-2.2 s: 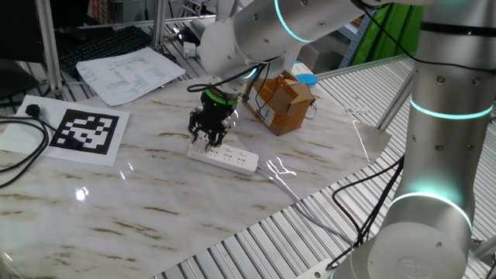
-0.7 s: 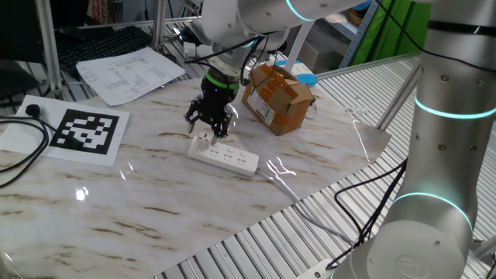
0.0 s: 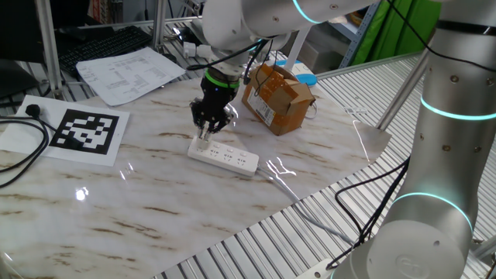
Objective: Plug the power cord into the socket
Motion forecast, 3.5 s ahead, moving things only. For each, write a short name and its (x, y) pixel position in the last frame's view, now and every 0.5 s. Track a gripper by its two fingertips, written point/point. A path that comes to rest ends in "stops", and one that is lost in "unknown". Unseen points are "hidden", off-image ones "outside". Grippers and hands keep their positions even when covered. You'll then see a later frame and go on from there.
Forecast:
gripper: (199, 135)/(207, 139) (202, 138)/(202, 138) (202, 138)/(202, 138) (201, 139)/(201, 139) (203, 136)/(203, 136) (211, 128)/(211, 128) (214, 125)/(214, 125) (220, 120)/(220, 120)

